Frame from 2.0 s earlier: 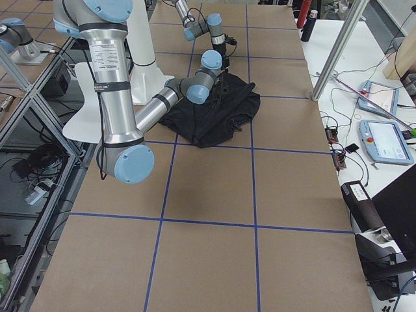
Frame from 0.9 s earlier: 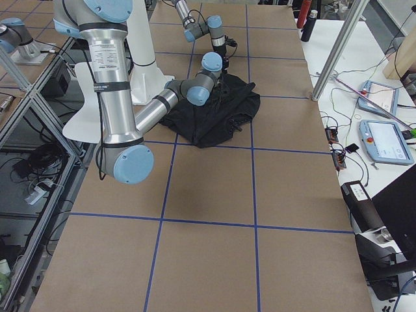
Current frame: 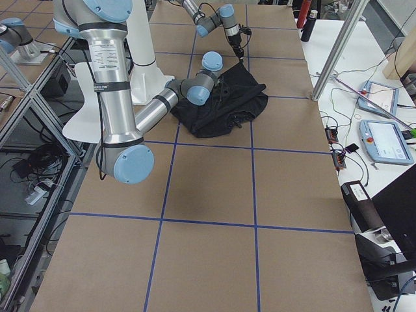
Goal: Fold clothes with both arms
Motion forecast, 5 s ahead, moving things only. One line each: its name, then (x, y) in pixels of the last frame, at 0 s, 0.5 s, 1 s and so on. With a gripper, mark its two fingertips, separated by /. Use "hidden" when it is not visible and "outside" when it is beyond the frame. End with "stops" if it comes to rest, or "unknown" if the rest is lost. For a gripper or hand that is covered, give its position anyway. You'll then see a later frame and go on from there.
black garment: (222, 104) (235, 100) (246, 97) stops
robot's left gripper: (241, 63)/(241, 63) (272, 65)/(272, 65) (287, 70)/(287, 70) (288, 70)/(290, 71) (272, 62)/(276, 64) (262, 52)/(264, 55) (255, 47)/(257, 50) stops
robot's right gripper: (213, 93)/(203, 105) (213, 93)/(203, 105) (214, 93)/(204, 105) (218, 90)/(208, 102) (217, 86)/(209, 98) (215, 83)/(213, 96) (213, 88)/(216, 94) (210, 92)/(213, 96) (208, 93)/(210, 97) stops

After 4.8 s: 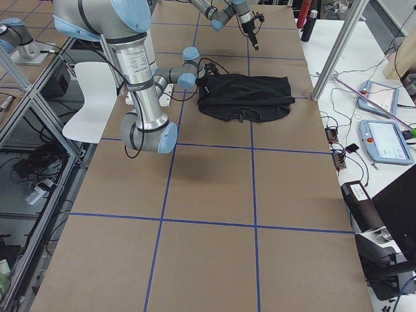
robot's right gripper: (207, 95)/(209, 97) (207, 96)/(209, 98) (208, 98)/(209, 100) (208, 100)/(208, 101) (207, 102)/(207, 102) (206, 101)/(206, 101) (204, 99)/(206, 102) (203, 99)/(204, 101) (203, 100)/(203, 101) (202, 100)/(202, 100) (200, 110)/(200, 110)

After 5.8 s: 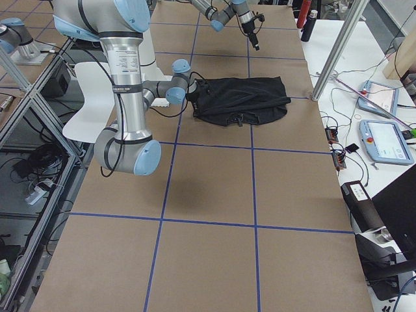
robot's left gripper: (254, 48)/(257, 51) (254, 48)/(257, 51) (254, 48)/(257, 51) (254, 48)/(257, 50) (254, 48)/(257, 50) (254, 48)/(257, 50) (254, 48)/(257, 50) (254, 48)/(257, 50) (254, 48)/(257, 50) (248, 49)/(252, 50) (226, 54)/(234, 51)

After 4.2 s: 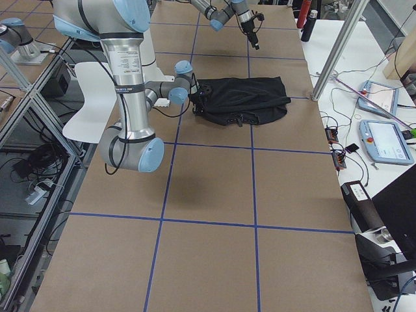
robot's left gripper: (253, 48)/(257, 50) (239, 51)/(245, 50) (219, 57)/(228, 54) (204, 68)/(213, 66) (194, 74)/(203, 74) (190, 77)/(198, 77) (189, 78)/(198, 78) (189, 80)/(196, 80) (188, 82)/(195, 82) (192, 82)/(192, 82) (194, 75)/(194, 75)
robot's right gripper: (203, 113)/(203, 113) (199, 112)/(199, 112) (195, 109)/(195, 110) (195, 108)/(194, 109) (195, 108)/(194, 109) (194, 108)/(194, 108) (195, 106)/(194, 106) stops

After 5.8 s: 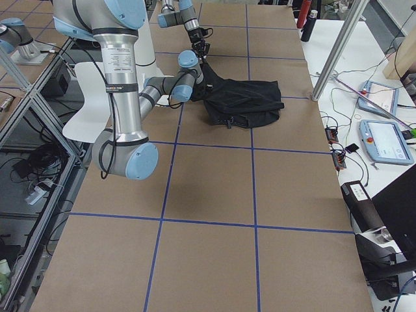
black garment: (237, 100) (243, 100) (250, 101) (254, 101) (257, 102) stops
robot's left gripper: (205, 64)/(206, 64) (222, 59)/(223, 59) (238, 60)/(238, 60) (248, 60)/(249, 60) (260, 63)/(260, 62) (270, 70)/(272, 69) (272, 67)/(283, 62) (269, 61)/(280, 58) (259, 44)/(265, 45) (252, 24)/(251, 28) (248, 7)/(244, 13)
robot's right gripper: (205, 98)/(204, 99) (223, 96)/(222, 96) (241, 98)/(241, 98) (259, 100)/(259, 100) (270, 102)/(269, 102) (279, 109)/(276, 109) (294, 107)/(280, 110) (297, 111)/(282, 117) (293, 123)/(280, 134) (269, 145)/(264, 162) (242, 180)/(243, 199)

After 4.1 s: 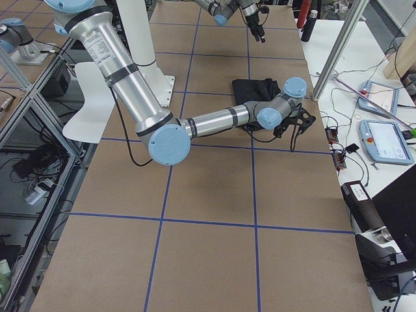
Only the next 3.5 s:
robot's left gripper: (258, 42)/(263, 43) (252, 21)/(250, 26) (248, 5)/(243, 11) outside/(234, 3) outside outside stops
robot's right gripper: (291, 124)/(279, 136) (265, 150)/(261, 168) (239, 182)/(240, 202) (220, 183)/(221, 203) (210, 177)/(212, 198) stops

